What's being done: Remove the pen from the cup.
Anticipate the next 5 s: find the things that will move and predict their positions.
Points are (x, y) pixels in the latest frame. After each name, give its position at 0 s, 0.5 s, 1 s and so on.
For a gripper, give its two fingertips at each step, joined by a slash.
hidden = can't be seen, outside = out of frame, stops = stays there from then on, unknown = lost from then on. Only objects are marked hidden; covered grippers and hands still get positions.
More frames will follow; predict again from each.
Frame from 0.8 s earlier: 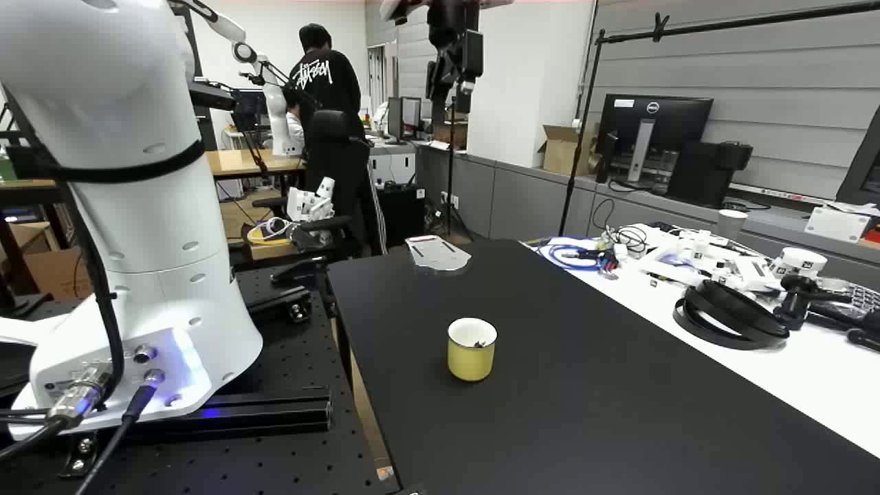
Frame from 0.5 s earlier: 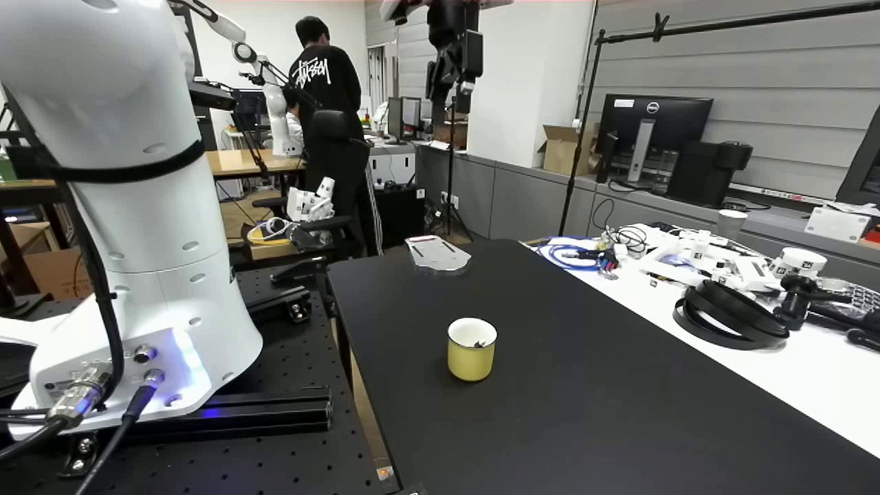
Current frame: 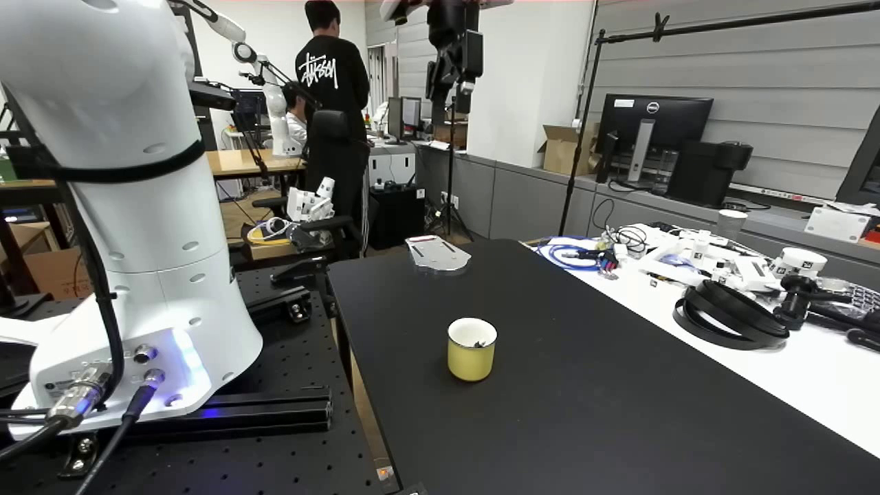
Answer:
gripper: (464, 113)/(440, 123) (498, 127)/(454, 137) (523, 179)/(467, 178) (522, 229)/(467, 223) (524, 228)/(469, 222) (526, 259)/(472, 253) (522, 302)/(470, 295) (509, 325)/(459, 317) (515, 337)/(466, 329) (506, 350)/(471, 343) (489, 352)/(480, 350)

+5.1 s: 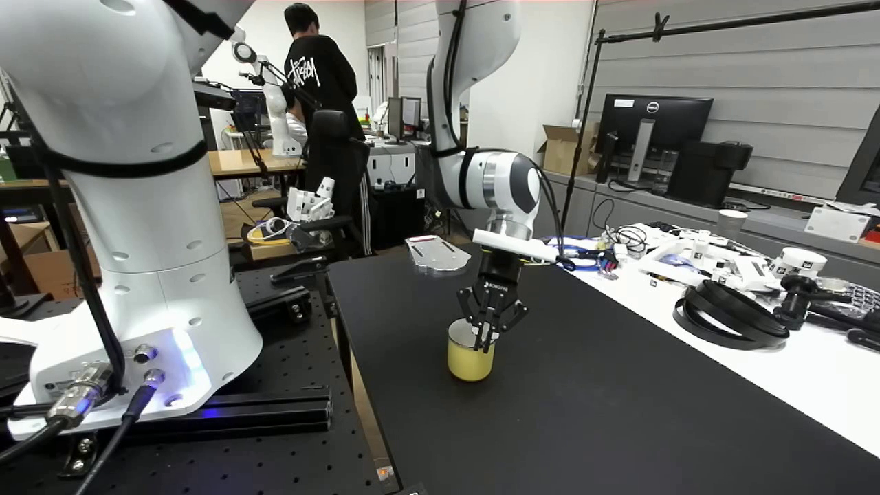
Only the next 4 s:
black and white marker pen: (476, 353) (494, 323) (513, 293) (536, 294) (554, 304) (570, 335) (578, 359) (575, 368) (573, 376)
gripper: (486, 352)/(480, 350) (494, 333)/(488, 331) (521, 279)/(514, 277) (543, 269)/(536, 269) (551, 300)/(545, 300) (572, 332)/(567, 331) (563, 383)/(558, 381) (576, 394)/(555, 385) (595, 356)/(554, 343)

